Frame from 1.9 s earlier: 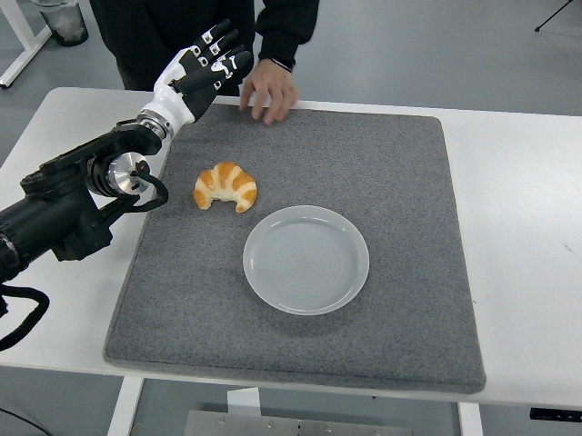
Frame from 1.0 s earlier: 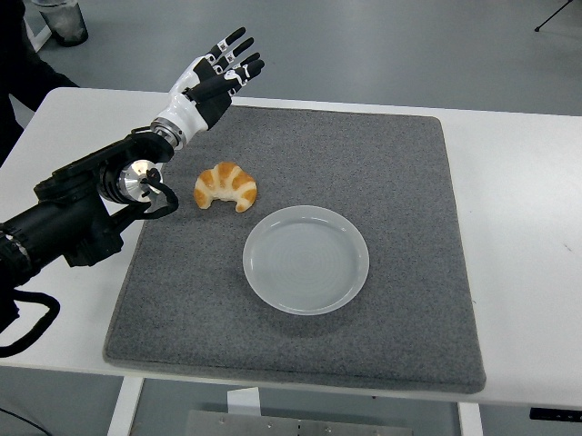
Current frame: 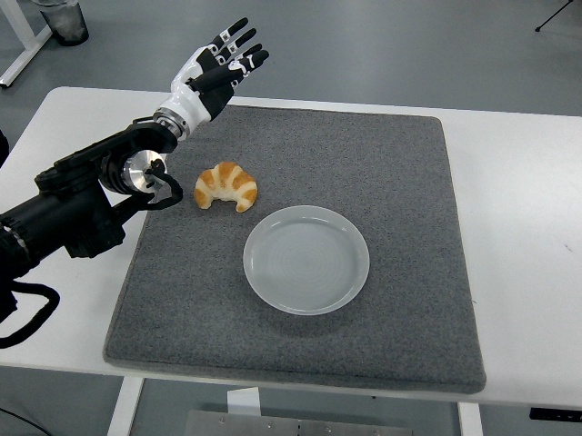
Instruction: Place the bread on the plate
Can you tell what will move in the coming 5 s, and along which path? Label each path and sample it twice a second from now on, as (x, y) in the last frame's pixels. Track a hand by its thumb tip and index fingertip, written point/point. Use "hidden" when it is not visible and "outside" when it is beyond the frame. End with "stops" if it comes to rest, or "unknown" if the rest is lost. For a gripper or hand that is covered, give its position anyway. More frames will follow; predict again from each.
croissant: (226, 185) (226, 185) (226, 185) (226, 185) (226, 185) (226, 185) (226, 185) (228, 180) (238, 154) (238, 141) (196, 40)
black and white robot hand: (267, 53)/(246, 19) (300, 44)/(291, 1) (243, 125)/(277, 60) (209, 161)/(239, 102) (221, 195)/(249, 138) (225, 205)/(251, 149) (235, 204)/(256, 161) (239, 196)/(256, 170) (251, 167)/(265, 143) (252, 152)/(266, 129) (212, 49)/(222, 20)

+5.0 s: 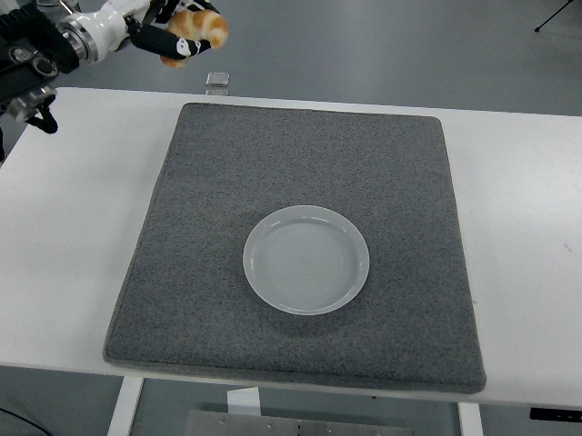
croissant: (194, 35) (334, 17) (375, 161) (341, 216) (317, 252) (308, 250) stops
black and white robot hand: (210, 45)/(220, 15) (349, 29)/(367, 0) (385, 181)/(418, 156) (350, 234)/(380, 213) (326, 269)/(353, 251) (316, 267)/(343, 248) (316, 264)/(343, 244) (319, 252)/(354, 204) (334, 190)/(363, 122) (331, 80)/(334, 36) (272, 3)/(248, 0)

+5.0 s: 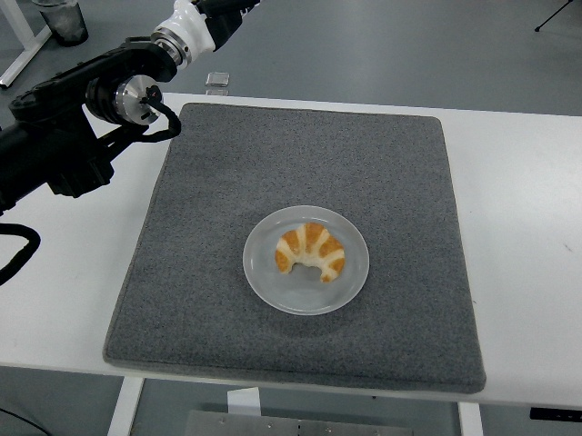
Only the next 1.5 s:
black and white robot hand: (265, 0)/(238, 0) (248, 0)/(223, 0) (220, 16)/(194, 0) (206, 42)/(181, 14)

